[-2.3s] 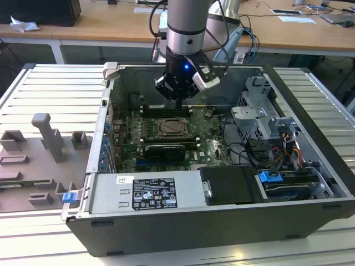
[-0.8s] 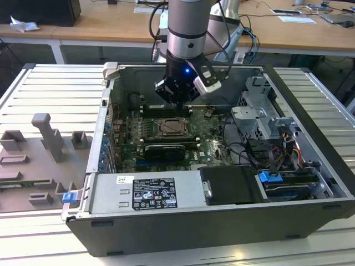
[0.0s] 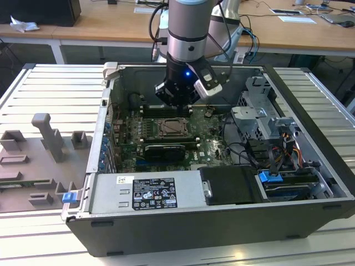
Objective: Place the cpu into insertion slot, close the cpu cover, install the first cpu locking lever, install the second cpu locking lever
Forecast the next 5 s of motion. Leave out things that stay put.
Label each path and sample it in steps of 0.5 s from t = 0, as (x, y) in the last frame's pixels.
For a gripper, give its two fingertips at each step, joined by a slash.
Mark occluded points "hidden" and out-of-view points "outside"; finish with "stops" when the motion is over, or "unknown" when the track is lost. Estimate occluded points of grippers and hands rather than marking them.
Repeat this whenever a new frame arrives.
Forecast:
gripper: (179, 117)/(179, 117) (180, 120)/(179, 120) (180, 124)/(180, 124) (179, 126)/(179, 126) (178, 127)/(177, 127) (178, 128)/(178, 128) (178, 128)/(178, 129) (175, 129)/(175, 129) (170, 131)/(170, 131) (169, 133)/(169, 133) (167, 134)/(167, 135)

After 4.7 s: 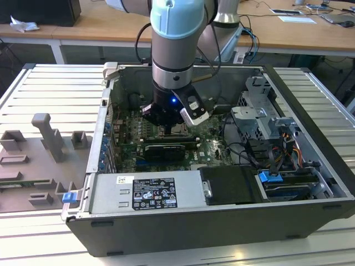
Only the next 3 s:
gripper: (169, 134)/(168, 134) (166, 135)/(165, 135) (163, 135)/(163, 135) (162, 137)/(161, 137) stops

